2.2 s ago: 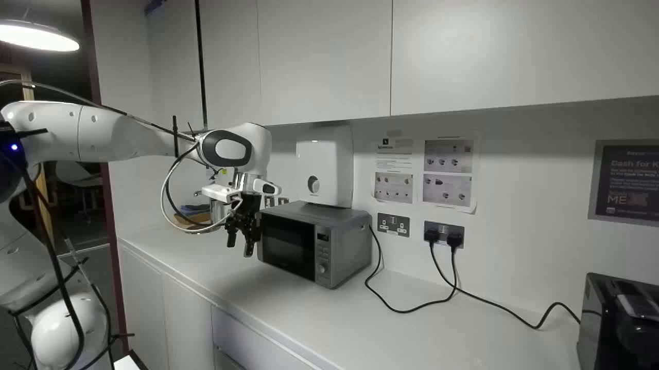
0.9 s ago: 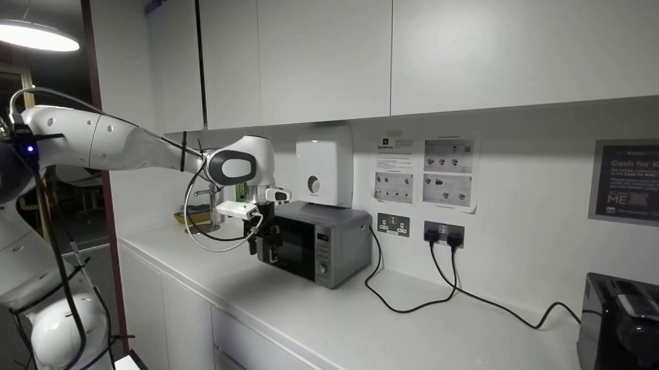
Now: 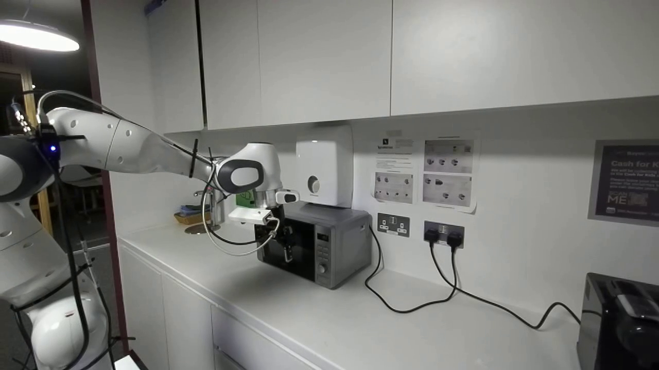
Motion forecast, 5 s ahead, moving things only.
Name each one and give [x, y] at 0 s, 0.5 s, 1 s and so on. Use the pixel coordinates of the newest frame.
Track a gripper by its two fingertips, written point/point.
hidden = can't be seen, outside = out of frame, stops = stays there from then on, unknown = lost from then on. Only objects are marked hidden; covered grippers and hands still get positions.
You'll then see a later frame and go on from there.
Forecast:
gripper: [289, 260]/[269, 256] [289, 260]/[269, 256] [289, 260]/[269, 256] [289, 260]/[269, 256] [289, 260]/[269, 256] [281, 261]/[263, 255] [277, 257]/[262, 250] [282, 255]/[274, 252] [282, 255]/[274, 252] [278, 255]/[278, 255] [283, 254]/[283, 254]

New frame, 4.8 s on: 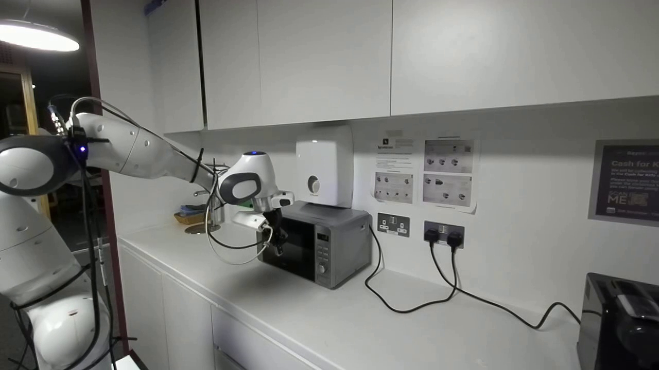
gripper: [280, 254]/[280, 254] [286, 254]/[286, 254] [292, 251]/[292, 251] [303, 244]/[303, 244] [312, 241]/[312, 241] [317, 247]/[317, 247] [315, 251]/[315, 251] [310, 255]/[310, 255] stops

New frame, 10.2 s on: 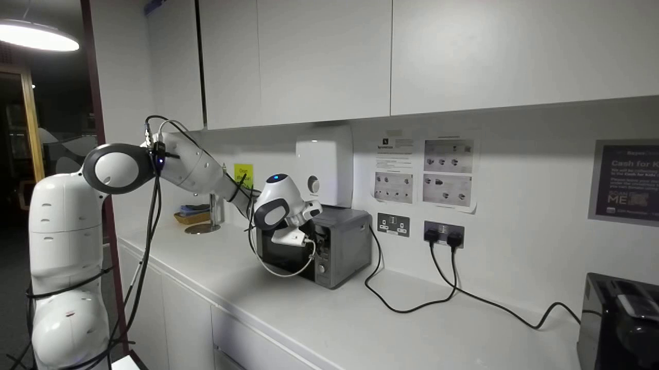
gripper: [319, 254]/[319, 254] [317, 252]/[317, 252] [318, 250]/[317, 250] [318, 249]/[318, 249] [318, 249]/[318, 249] [318, 249]/[318, 249] [317, 257]/[317, 257] [312, 261]/[312, 261] [307, 253]/[307, 253] [301, 246]/[301, 246] [299, 244]/[298, 243]

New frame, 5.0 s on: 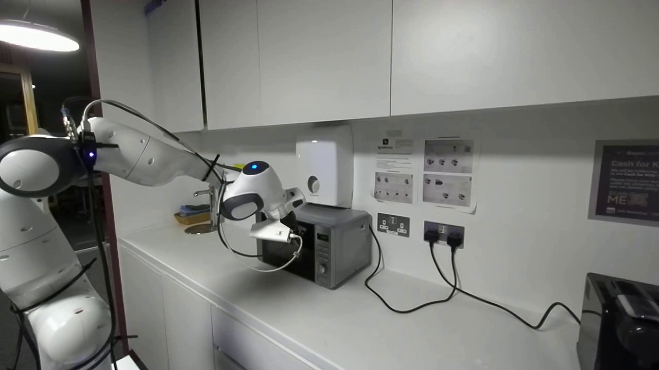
gripper: [299, 244]/[298, 243] [299, 244]/[299, 244] [308, 245]/[308, 245] [314, 248]/[314, 248] stops

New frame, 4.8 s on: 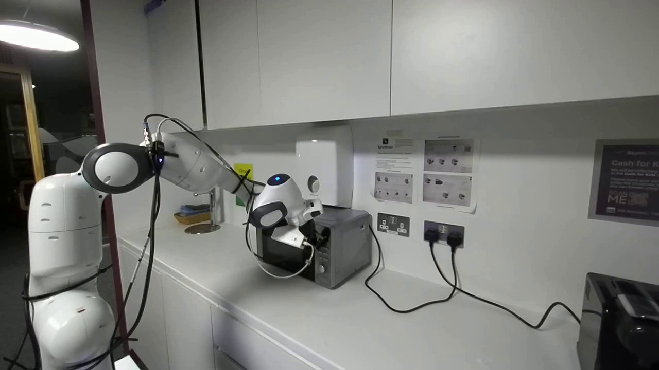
gripper: [318, 249]/[318, 249] [318, 249]/[318, 249] [318, 250]/[318, 250] [318, 249]/[317, 249] [308, 260]/[308, 260] [296, 256]/[296, 256] [291, 243]/[291, 243] [290, 241]/[290, 241] [292, 248]/[292, 248] [301, 250]/[301, 250] [308, 250]/[308, 250]

